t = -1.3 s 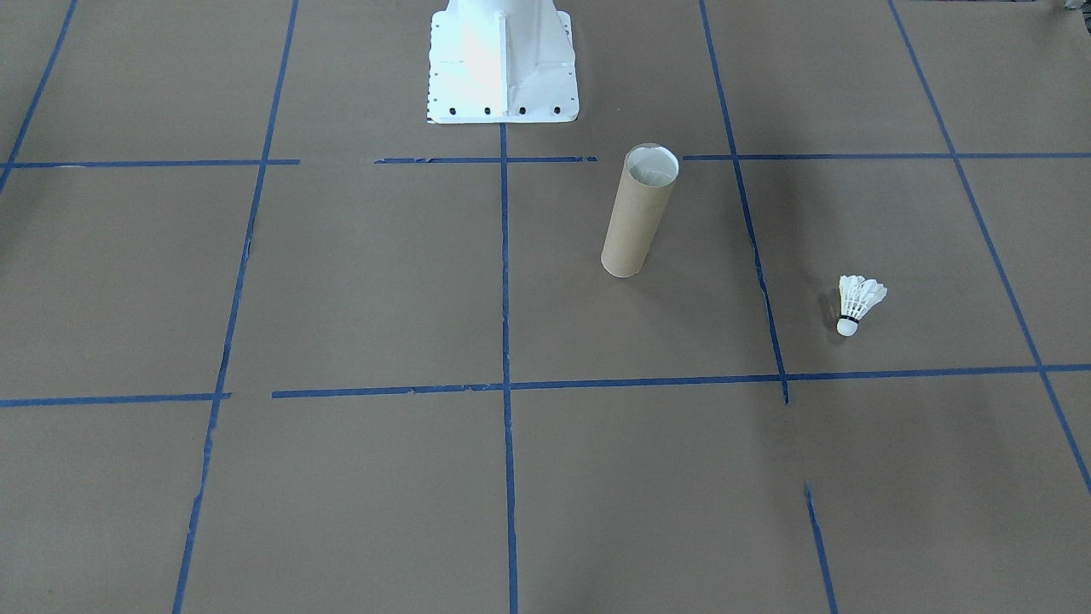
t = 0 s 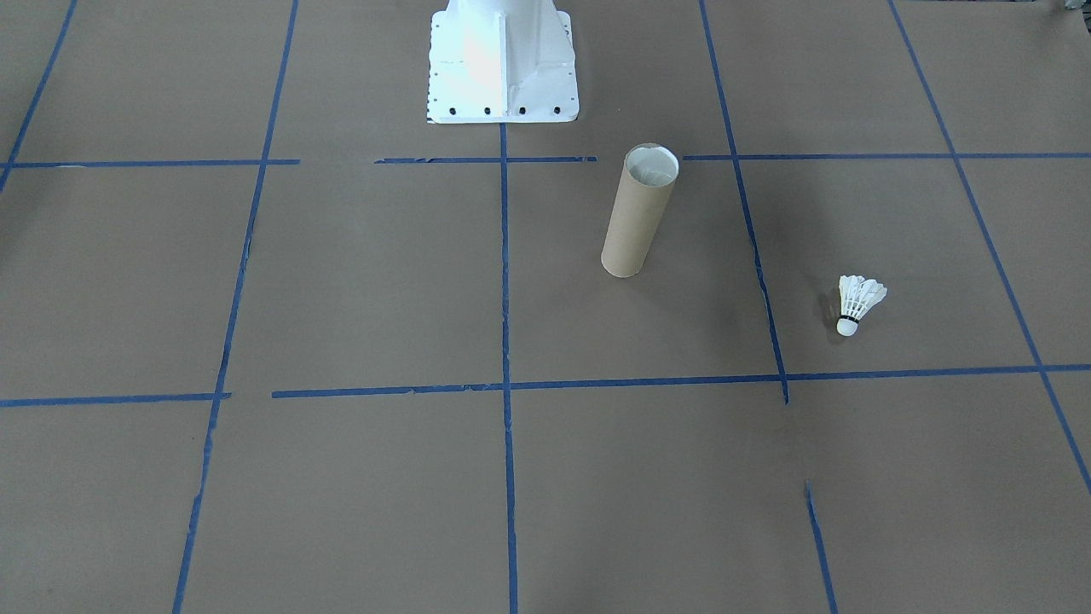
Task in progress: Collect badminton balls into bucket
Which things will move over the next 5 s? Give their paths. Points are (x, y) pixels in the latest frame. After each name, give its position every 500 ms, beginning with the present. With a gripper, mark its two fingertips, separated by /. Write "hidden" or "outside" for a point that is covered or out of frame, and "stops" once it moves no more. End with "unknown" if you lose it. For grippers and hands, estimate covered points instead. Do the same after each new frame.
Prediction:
white badminton shuttlecock: (857, 302) (857, 302) (857, 302) (857, 302) (857, 302) (856, 298) (849, 285) (842, 271) (827, 256) (796, 223) (738, 162)
black robot gripper: outside (1057, 293)/(1065, 300) (1002, 288)/(1011, 295) (913, 280)/(921, 287) (876, 280)/(885, 286) (850, 276)/(859, 281) (843, 262)/(851, 266) (835, 247)/(842, 251) (817, 229)/(824, 233) (780, 195)/(787, 200) (716, 134)/(723, 139)

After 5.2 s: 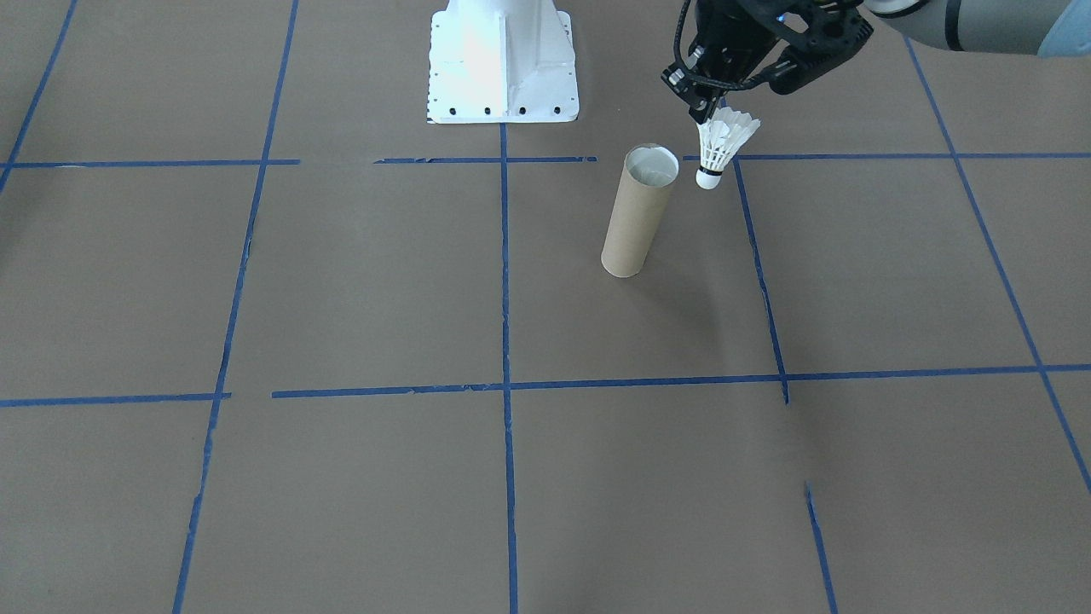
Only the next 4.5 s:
white badminton shuttlecock: (721, 143) (692, 155) (664, 168) (649, 174) stops
black robot gripper: (697, 116)/(704, 121) (672, 120)/(680, 126) (647, 124)/(655, 131) (720, 146)/(728, 153) (893, 186)/(901, 194) (1067, 226)/(1074, 235) outside outside outside outside

